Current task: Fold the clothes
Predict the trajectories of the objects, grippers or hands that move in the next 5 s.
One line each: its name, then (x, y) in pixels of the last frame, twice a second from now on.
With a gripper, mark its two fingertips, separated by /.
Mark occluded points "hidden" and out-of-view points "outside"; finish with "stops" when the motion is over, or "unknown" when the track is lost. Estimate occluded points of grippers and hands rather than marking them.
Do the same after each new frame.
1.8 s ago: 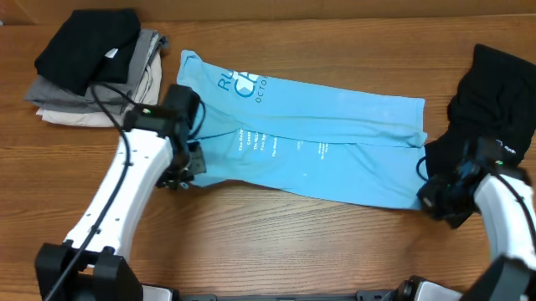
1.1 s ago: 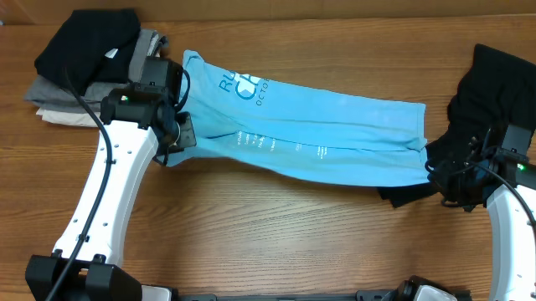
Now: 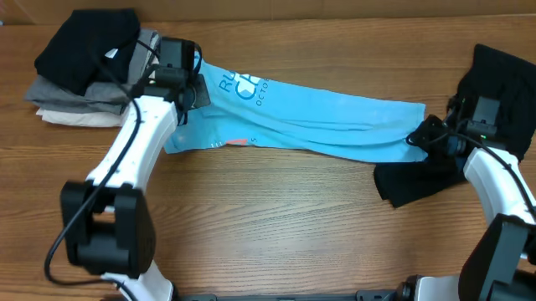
light blue printed t-shirt: (291, 120) (291, 120) (291, 120) (291, 120) (292, 121) (292, 121) (292, 121) (292, 121) (295, 123) (291, 122) (280, 119)
loose black garment: (477, 130) (477, 130) (477, 130) (479, 132) (488, 141) (492, 146) stops
robot's left gripper: (189, 93)/(190, 93) (171, 97)/(210, 91) (163, 82)/(206, 76) (163, 82)/(206, 77) (163, 85)/(206, 80) (163, 87)/(206, 82) (163, 89)/(206, 85) (163, 88)/(206, 86) stops
robot's right gripper: (417, 132)/(417, 132) (415, 127)/(437, 147) (451, 152)/(453, 155) (431, 169)/(432, 169) (477, 189)/(478, 194) (467, 115)/(485, 139) (398, 120)/(425, 133) (399, 141)/(420, 152) (413, 154)/(414, 154) (439, 132)/(439, 132) (351, 108)/(355, 108)

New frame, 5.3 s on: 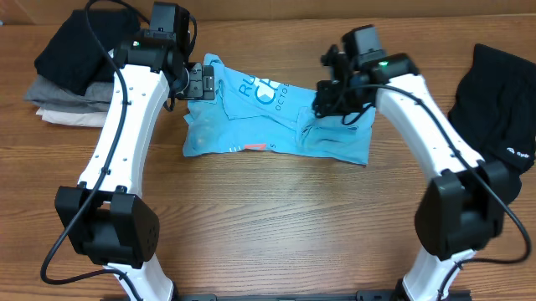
robot's right gripper: (312, 108)/(317, 108) (301, 117)/(317, 118) (350, 115)/(369, 123) (348, 120)/(363, 126) (346, 121)/(347, 121) (322, 91)/(322, 91) (289, 80)/(301, 84) (293, 98)/(325, 107) (262, 114)/(295, 112) (283, 118)/(313, 118) (289, 117)/(310, 118)

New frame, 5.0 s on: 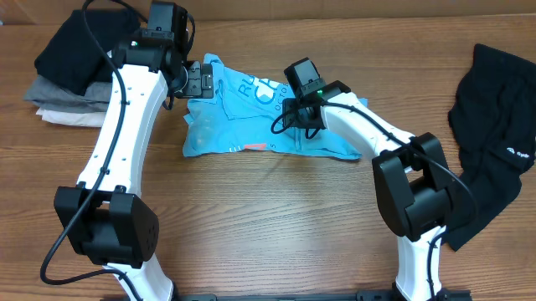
robot's right gripper: (289, 117)/(310, 118) (297, 116)/(309, 116) (293, 120)/(311, 119) (303, 121)/(308, 121) (296, 95)/(301, 95) (273, 99)/(277, 99) (253, 123)/(289, 120) (265, 124)/(297, 122) (278, 134)/(289, 133) (278, 145)/(290, 145) (279, 137)/(285, 137)

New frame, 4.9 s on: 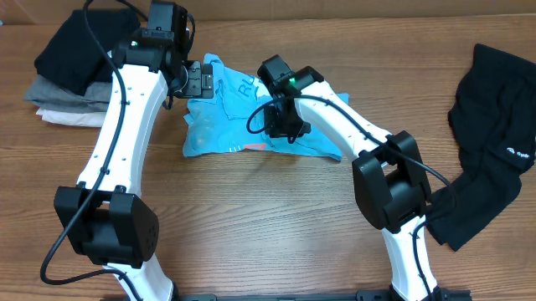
light blue printed t-shirt: (261, 115) (260, 117) (253, 121) (253, 121) (254, 121) (275, 115) (289, 111) (290, 111) (290, 111) (289, 112) (276, 119)
robot's left gripper: (161, 88)/(204, 87) (161, 88)/(204, 87) (161, 88)/(204, 87) (160, 84)/(203, 85) (169, 94)/(210, 95) (171, 95)/(212, 95) (197, 95)/(233, 96) (217, 110)/(248, 109) (226, 112)/(257, 111) (229, 110)/(246, 108) (229, 123)/(230, 123)
robot's right gripper: (276, 134)/(286, 134) (280, 144)/(280, 144) (258, 156)/(269, 156) (286, 124)/(310, 128) (309, 149)/(312, 149) (336, 128)/(340, 129) (341, 123)/(365, 123) (341, 123)/(365, 123) (340, 123)/(365, 123) (341, 128)/(362, 130) (345, 110)/(359, 111)

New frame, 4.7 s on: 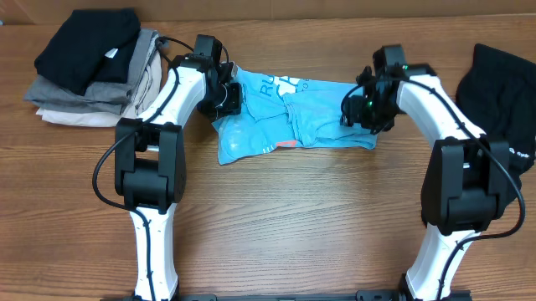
light blue printed t-shirt: (288, 113) (268, 122) (254, 120) (265, 120) (286, 123) (291, 123) (291, 123) (291, 123) (291, 123) (291, 123) (296, 126)
robot's left gripper: (238, 111)/(239, 111) (211, 130)/(211, 130) (204, 101)/(205, 101) (226, 95)/(227, 95) (286, 104)/(286, 104) (308, 119)/(312, 120) (293, 115)/(330, 120) (208, 33)/(252, 25) (141, 38)/(185, 24) stops
robot's right gripper: (341, 122)/(363, 124) (347, 109)/(348, 109) (330, 114)/(330, 114) (320, 128)/(320, 128) (320, 128)/(320, 128) (318, 127)/(319, 127) (348, 82)/(355, 87) (317, 93)/(338, 98) (278, 126)/(308, 126) (313, 135)/(314, 135) (328, 138)/(355, 142)

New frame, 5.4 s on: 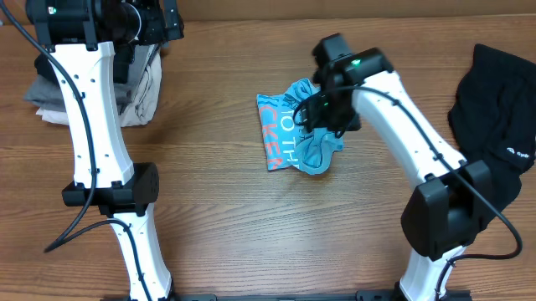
light blue printed t-shirt: (299, 128) (301, 129) (303, 130) (303, 130) (303, 130) (312, 129) (319, 127) (319, 128) (319, 129) (310, 129) (294, 131)
robot's left gripper: (137, 36)/(182, 24) (137, 40)/(182, 28) (138, 44)/(183, 32) (138, 41)/(182, 30) (138, 40)/(182, 29) (136, 41)/(181, 29) (136, 43)/(181, 32) (230, 82)/(269, 88) (275, 136)/(306, 153) (245, 126)/(275, 146) (206, 100)/(241, 116)
robot's right gripper: (302, 132)/(332, 129) (324, 159)/(347, 158) (355, 167)/(376, 169) (325, 107)/(347, 104) (309, 114)/(326, 108) (351, 107)/(352, 106) (340, 105)/(371, 105) (383, 90)/(417, 104) (389, 90)/(423, 105) stops

